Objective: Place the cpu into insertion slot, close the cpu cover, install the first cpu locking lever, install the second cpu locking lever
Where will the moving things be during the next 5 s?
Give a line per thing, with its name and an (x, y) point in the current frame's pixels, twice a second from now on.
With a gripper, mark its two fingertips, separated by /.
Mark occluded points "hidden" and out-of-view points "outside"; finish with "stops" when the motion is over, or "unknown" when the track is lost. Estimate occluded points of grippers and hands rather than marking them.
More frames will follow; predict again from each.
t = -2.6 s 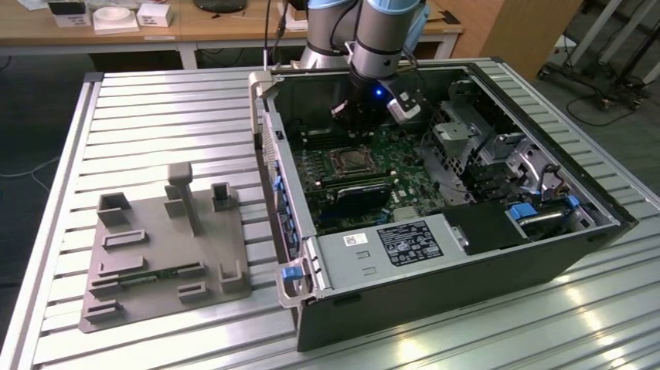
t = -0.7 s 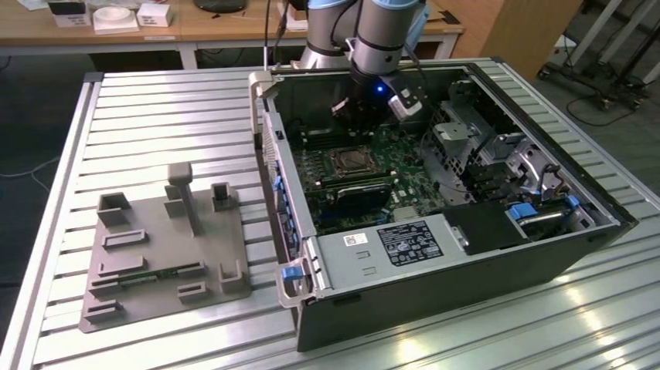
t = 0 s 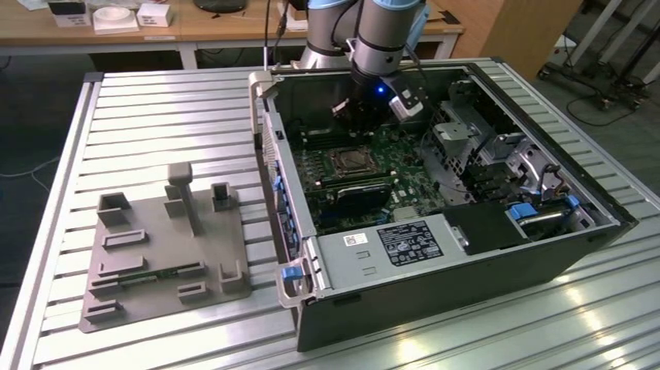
gripper: (356, 144)/(355, 145) (356, 145)/(356, 145) (356, 145)/(356, 145) (356, 144)/(356, 144) (357, 140)/(357, 140) (359, 142)/(358, 142) (360, 146)/(360, 146) (363, 148)/(363, 148) (367, 148)/(367, 148) stops

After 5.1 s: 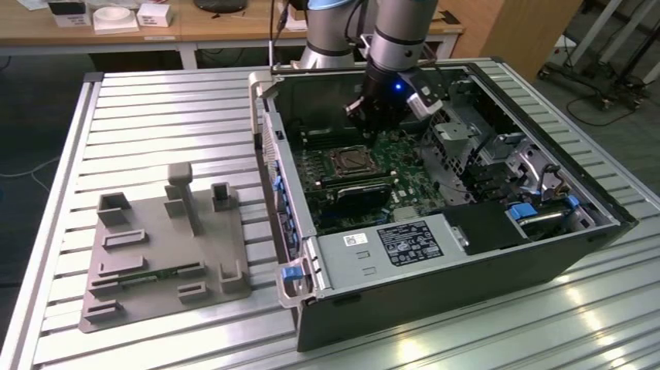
gripper: (369, 146)/(369, 146) (370, 149)/(370, 149) (373, 153)/(372, 153) (375, 157)/(374, 157) (376, 160)/(376, 160) (377, 163)/(376, 163) (373, 164)/(373, 164) (369, 166)/(368, 166) (364, 167)/(364, 167) (361, 167)/(361, 167) (357, 168)/(357, 168)

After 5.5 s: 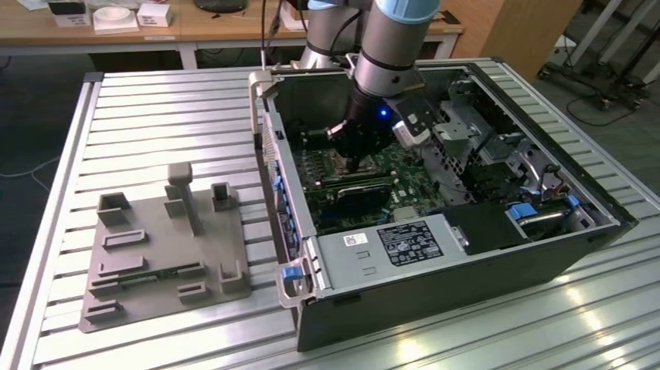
gripper: (351, 171)/(351, 171) (346, 175)/(346, 175) (342, 176)/(341, 176) stops

